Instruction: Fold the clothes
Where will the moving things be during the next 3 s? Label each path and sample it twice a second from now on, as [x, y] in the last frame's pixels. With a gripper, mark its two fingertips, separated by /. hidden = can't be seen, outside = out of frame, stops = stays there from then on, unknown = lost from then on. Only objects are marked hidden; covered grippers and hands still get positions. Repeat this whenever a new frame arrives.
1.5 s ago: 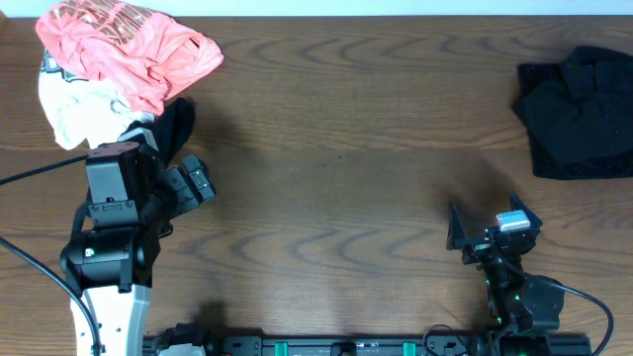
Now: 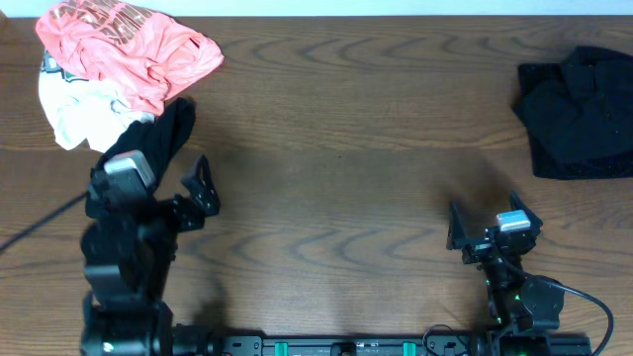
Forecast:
robot's left gripper: [150, 168]/[204, 158] [167, 182]/[218, 180] [174, 194]/[223, 193] [177, 203]/[225, 200] stops

